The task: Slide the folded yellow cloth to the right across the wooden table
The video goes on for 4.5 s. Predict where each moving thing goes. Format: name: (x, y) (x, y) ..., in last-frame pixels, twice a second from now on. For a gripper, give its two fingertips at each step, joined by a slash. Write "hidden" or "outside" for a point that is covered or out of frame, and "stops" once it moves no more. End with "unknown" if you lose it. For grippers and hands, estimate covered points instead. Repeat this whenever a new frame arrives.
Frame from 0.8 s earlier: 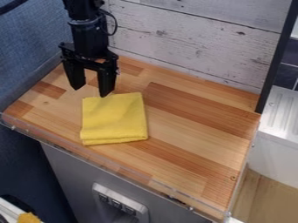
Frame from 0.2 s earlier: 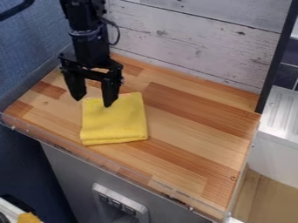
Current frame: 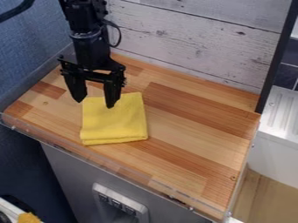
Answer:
folded yellow cloth: (114, 119) (114, 119) (114, 119) (114, 119) (114, 119) (122, 120) (136, 122) (149, 124) (153, 124) (157, 125)
black robot gripper: (79, 102)/(109, 108) (86, 104)/(118, 108) (101, 109)/(117, 111) (109, 112)/(120, 114) (117, 116)/(123, 117) (129, 119)/(133, 120) (145, 123)/(149, 123) (160, 122)/(168, 123) (174, 103)/(197, 109) (186, 88)/(221, 98)

